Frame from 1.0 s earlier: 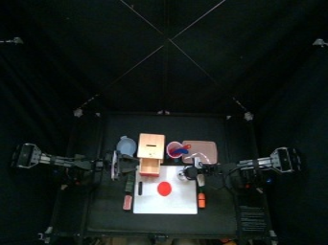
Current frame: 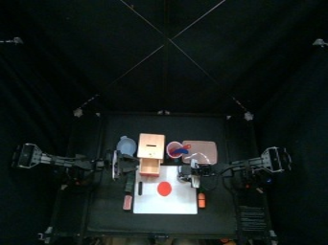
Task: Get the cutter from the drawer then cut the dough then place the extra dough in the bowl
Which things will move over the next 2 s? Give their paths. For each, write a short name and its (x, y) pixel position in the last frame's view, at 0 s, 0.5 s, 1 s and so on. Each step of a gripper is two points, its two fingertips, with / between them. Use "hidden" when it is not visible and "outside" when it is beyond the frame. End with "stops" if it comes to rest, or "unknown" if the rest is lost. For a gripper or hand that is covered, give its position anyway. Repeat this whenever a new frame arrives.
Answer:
left gripper: (137, 169)/(139, 160) (142, 161)/(141, 151) (149, 135)/(146, 127) (157, 131)/(155, 124) (159, 133)/(157, 127)
right gripper: (180, 171)/(180, 178) (177, 170)/(177, 179) (171, 174)/(172, 182) (166, 178)/(167, 186) (157, 182)/(159, 189)

